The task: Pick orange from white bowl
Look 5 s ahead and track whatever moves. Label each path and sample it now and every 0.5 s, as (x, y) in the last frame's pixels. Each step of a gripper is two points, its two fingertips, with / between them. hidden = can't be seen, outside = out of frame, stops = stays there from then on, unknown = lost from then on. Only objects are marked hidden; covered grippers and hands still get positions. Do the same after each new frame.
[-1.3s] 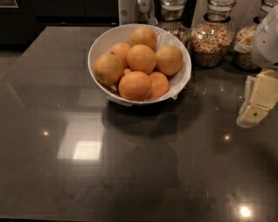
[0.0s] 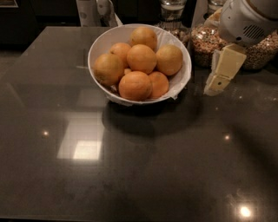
robot gripper: (210, 93)/(205, 23) (203, 82)/(200, 18) (202, 82)/(199, 18) (196, 80)/(195, 21) (190, 77)/(191, 23) (184, 73)/(186, 28) (181, 68)/(181, 37) (176, 66)/(176, 34) (172, 67)/(171, 34) (167, 69)/(167, 37) (165, 72)/(165, 42)

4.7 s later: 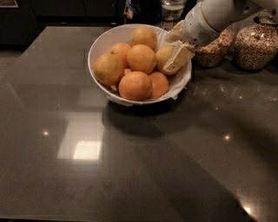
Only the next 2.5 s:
yellowish orange: (169, 60) (169, 59) (169, 59) (169, 59) (168, 55) (167, 51)
robot gripper: (166, 70)/(166, 39) (165, 73)/(165, 43) (164, 74)/(166, 45) (164, 74)/(166, 46) (164, 70)/(165, 42) (164, 65)/(165, 38)

